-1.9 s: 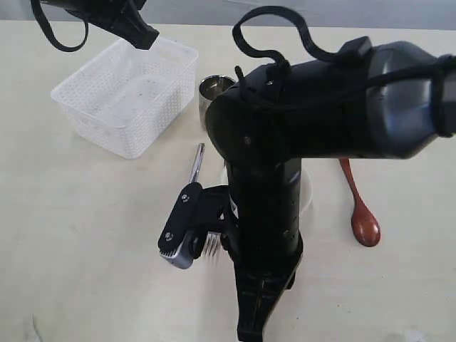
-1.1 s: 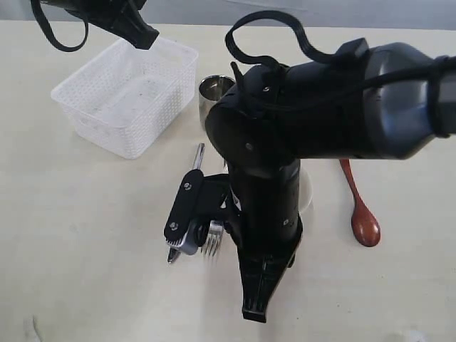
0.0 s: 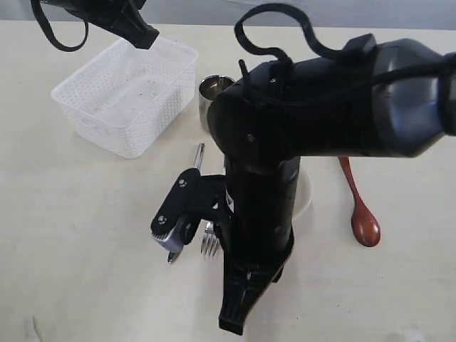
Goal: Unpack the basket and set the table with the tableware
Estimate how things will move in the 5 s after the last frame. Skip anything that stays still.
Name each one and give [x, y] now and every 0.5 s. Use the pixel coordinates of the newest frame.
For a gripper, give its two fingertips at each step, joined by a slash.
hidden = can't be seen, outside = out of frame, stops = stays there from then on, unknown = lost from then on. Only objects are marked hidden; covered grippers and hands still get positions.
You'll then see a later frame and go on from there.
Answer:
dark red wooden spoon: [358, 199] [358, 199] [358, 199] [358, 199] [356, 199] [353, 203] [344, 208] [336, 212] stops
robot's right gripper: [258, 284]/[258, 284] [361, 170]/[387, 165] [355, 191]/[379, 190] [342, 187]/[364, 185] [348, 191]/[355, 191] [352, 197]/[357, 196] [339, 203]/[344, 202] [330, 208]/[336, 208] [330, 208]/[336, 208] [330, 208]/[336, 208] [312, 205]/[347, 204]

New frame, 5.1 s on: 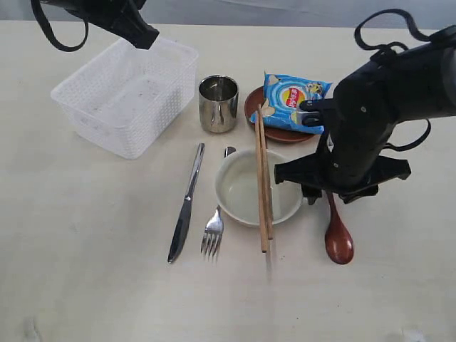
robot's right gripper: [312, 201]/[346, 200] [343, 164]/[384, 163] [398, 20]/[398, 20] [425, 5]/[425, 5] [426, 5]/[426, 5] outside outside outside outside outside outside

